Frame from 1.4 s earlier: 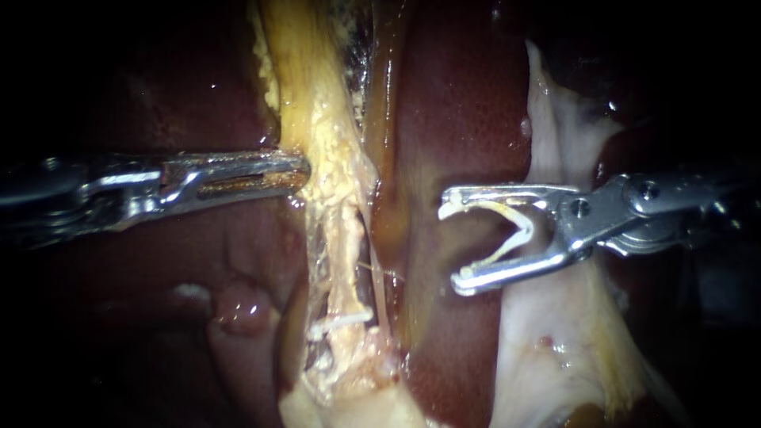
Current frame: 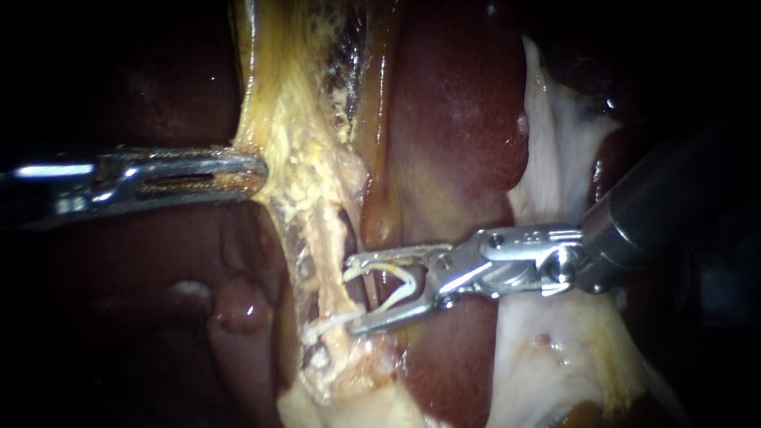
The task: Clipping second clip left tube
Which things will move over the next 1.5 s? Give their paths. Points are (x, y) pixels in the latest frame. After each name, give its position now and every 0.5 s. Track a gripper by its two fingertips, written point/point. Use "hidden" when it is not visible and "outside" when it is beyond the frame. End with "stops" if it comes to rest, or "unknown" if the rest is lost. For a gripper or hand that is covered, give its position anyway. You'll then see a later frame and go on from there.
white surgical clip: (383, 289) (362, 302) (340, 316) (325, 326)
right gripper: (347, 260)/(352, 329) (329, 274)/(324, 345) (307, 291)/(303, 359) (289, 306)/(292, 365)

